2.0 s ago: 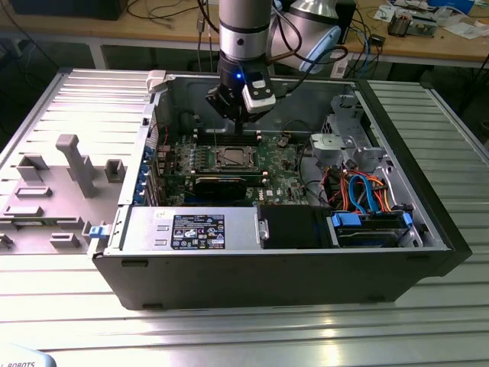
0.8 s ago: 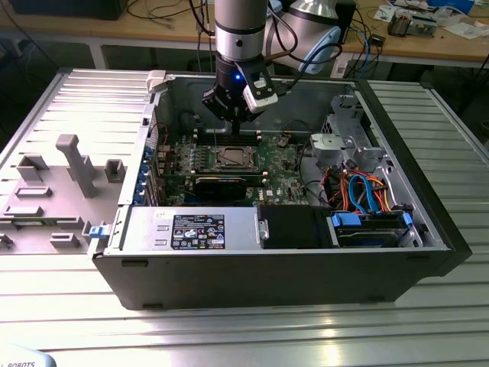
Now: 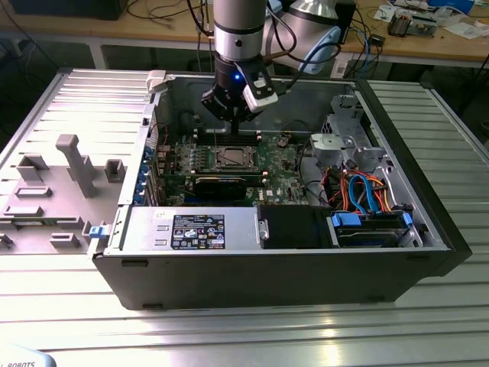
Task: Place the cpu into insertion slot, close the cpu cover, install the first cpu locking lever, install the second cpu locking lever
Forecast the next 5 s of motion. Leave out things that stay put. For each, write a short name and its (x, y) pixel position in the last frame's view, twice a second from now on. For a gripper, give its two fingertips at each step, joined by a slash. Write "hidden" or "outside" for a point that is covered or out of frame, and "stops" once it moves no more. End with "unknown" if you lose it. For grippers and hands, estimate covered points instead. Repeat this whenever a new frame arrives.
metal CPU locking lever: (215, 135) (215, 135) (215, 135) (215, 135) (215, 135) (215, 135) (217, 135) (221, 137) (226, 138) (230, 139) (230, 139)
gripper: (235, 133)/(234, 133) (227, 133)/(227, 133) (224, 134)/(224, 134) (214, 134)/(214, 134) (210, 132)/(209, 132) (209, 129)/(208, 129) (209, 126)/(209, 126) (214, 126)/(214, 126) stops

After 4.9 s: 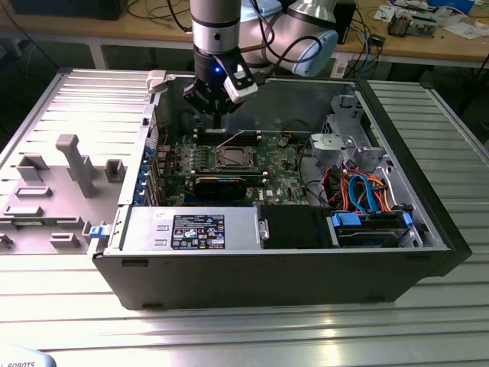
gripper: (217, 126)/(217, 126) (218, 128)/(218, 128) (220, 130)/(220, 130) (222, 130)/(221, 130) (222, 130)/(221, 130) (222, 130)/(221, 130) (222, 130)/(221, 130) (224, 132)/(224, 132) stops

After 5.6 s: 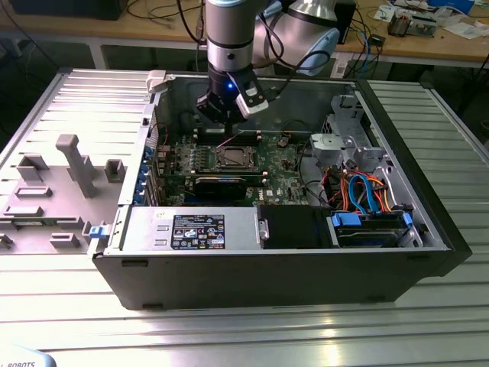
gripper: (228, 134)/(228, 134) (230, 134)/(229, 134) (230, 135)/(230, 135) (232, 135)/(232, 135) (241, 144)/(240, 144) stops

